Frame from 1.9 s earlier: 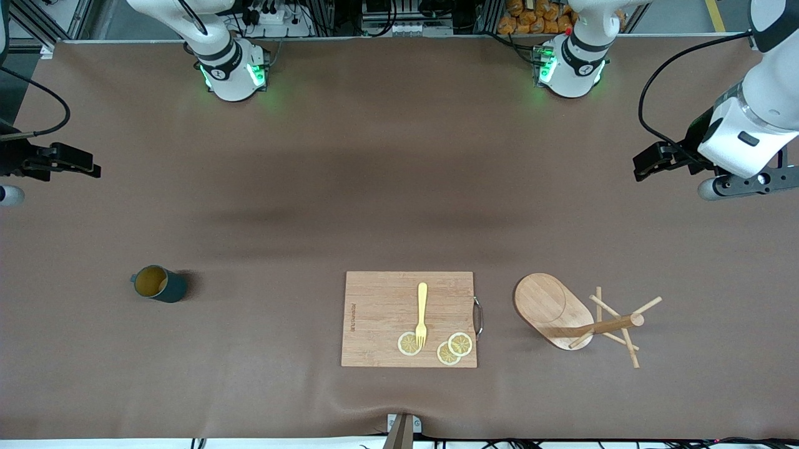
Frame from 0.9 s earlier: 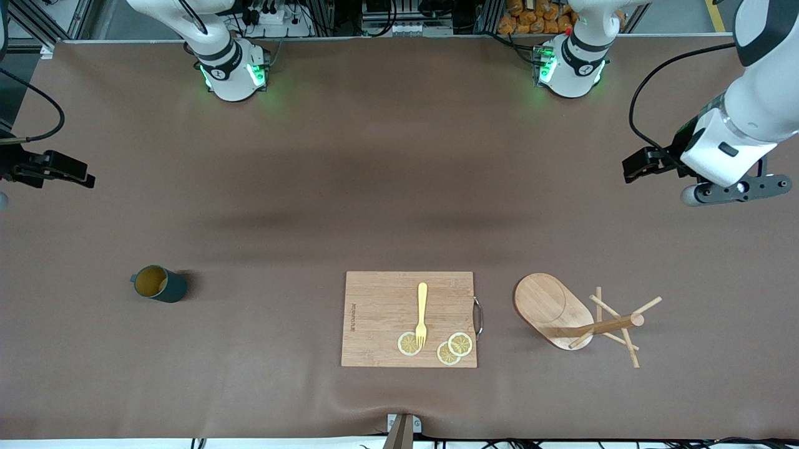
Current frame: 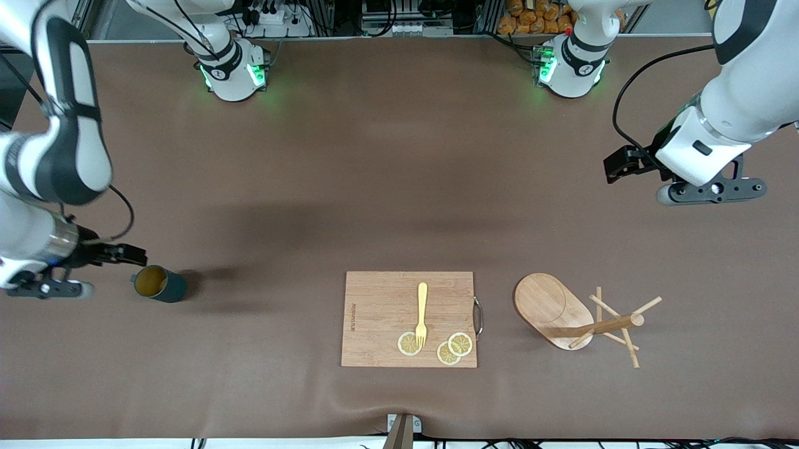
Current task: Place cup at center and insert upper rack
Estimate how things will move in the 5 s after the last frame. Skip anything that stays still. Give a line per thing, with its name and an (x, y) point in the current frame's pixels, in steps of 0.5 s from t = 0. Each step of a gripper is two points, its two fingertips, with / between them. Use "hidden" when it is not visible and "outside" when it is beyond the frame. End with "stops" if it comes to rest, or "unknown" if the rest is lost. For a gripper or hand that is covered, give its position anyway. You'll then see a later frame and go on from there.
dark teal cup: (160, 284) (160, 284) (160, 284) (160, 284) (161, 286) (181, 288) (240, 274) (334, 232) (395, 184) (408, 165) (407, 158)
robot's left gripper: (610, 179)/(659, 176) (607, 179)/(657, 176) (607, 178)/(657, 177) (607, 178)/(657, 177) (607, 179)/(656, 178) (606, 181)/(654, 179) (604, 183)/(653, 182) (595, 183)/(643, 183) (594, 184)/(642, 183) (585, 183)/(633, 183) (584, 188)/(631, 188)
robot's right gripper: (104, 262)/(144, 262) (136, 276)/(172, 276) (147, 282)/(182, 282) (162, 283)/(182, 281) (171, 282)/(172, 282) (180, 287)/(182, 287) (245, 270)/(246, 270) (342, 225)/(344, 225) (404, 177)/(405, 177) (422, 157)/(424, 157) (424, 151)/(426, 151)

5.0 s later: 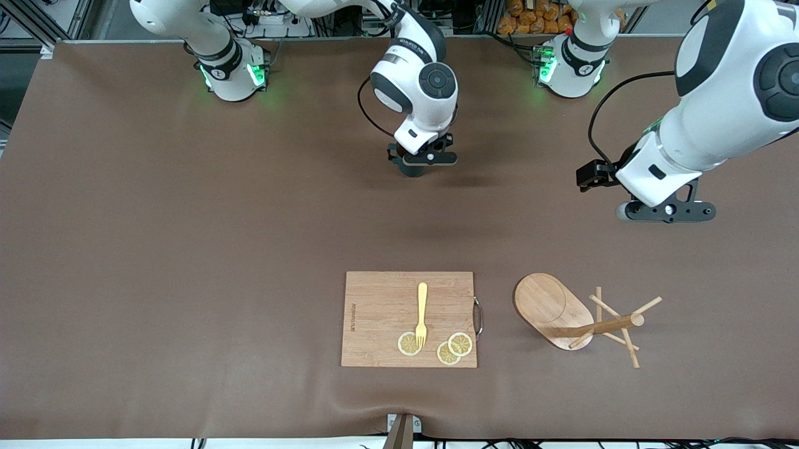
robot's left gripper: (583, 188)/(630, 188) (596, 191)/(644, 190) (609, 193)/(657, 191) (603, 193)/(650, 186) (585, 190)/(629, 175) (505, 164)/(543, 138) (443, 146)/(476, 117) (389, 142)/(417, 115) (372, 143)/(394, 118) (372, 155)/(391, 131) (376, 168)/(393, 144)
robot's right gripper: (424, 151)/(426, 151) (422, 154)/(423, 154) (415, 155)/(433, 155) (404, 164)/(439, 165) (267, 190)/(311, 190) (108, 214)/(152, 213) (41, 217)/(93, 215) (46, 225)/(94, 223) (55, 229)/(102, 226) (49, 229)/(97, 227) (43, 228)/(91, 227)

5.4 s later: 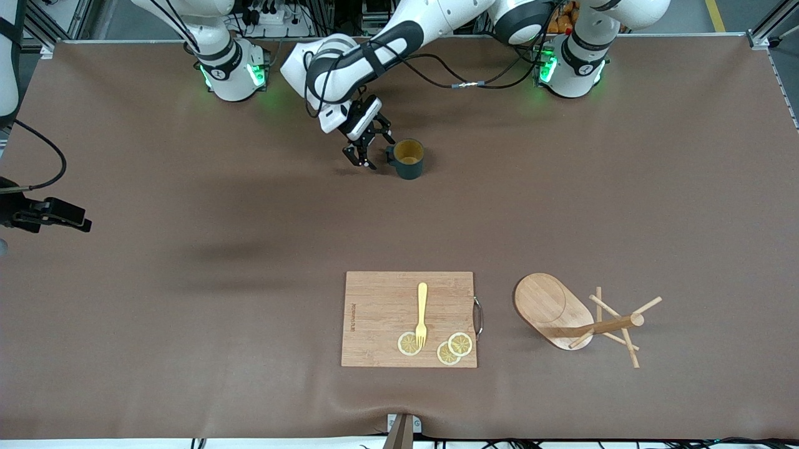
dark teal cup: (407, 158) (409, 160) (410, 160) (406, 156) (395, 150) (402, 162) (450, 170) (498, 185) (532, 209) (557, 228) (570, 240)
robot's left gripper: (375, 166)/(391, 143) (381, 166)/(395, 146) (392, 163)/(398, 153) (389, 155)/(392, 150) (372, 146)/(377, 140) (375, 155)/(381, 149) (418, 157)/(424, 152) (481, 169)/(487, 163) (526, 193)/(531, 188) (556, 210)/(559, 207) (577, 221)/(578, 218)

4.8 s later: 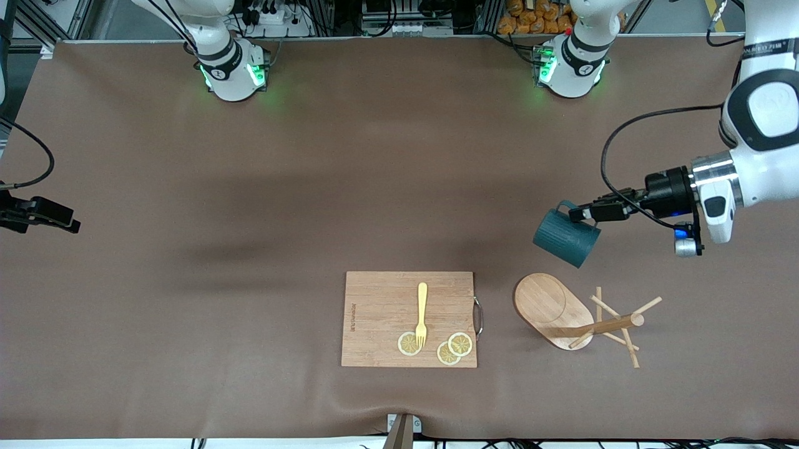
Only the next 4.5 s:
dark teal cup: (567, 236) (573, 246) (577, 259) (582, 272) (588, 283) (594, 294) (592, 304) stops
robot's left gripper: (570, 217)/(572, 214) (581, 227)/(582, 224) (587, 241)/(586, 238) (598, 259)/(596, 255) (603, 274)/(601, 270) (613, 282)/(609, 276) (617, 286)/(610, 277) (635, 295)/(615, 270) (646, 276)/(645, 260) (660, 241)/(687, 230)

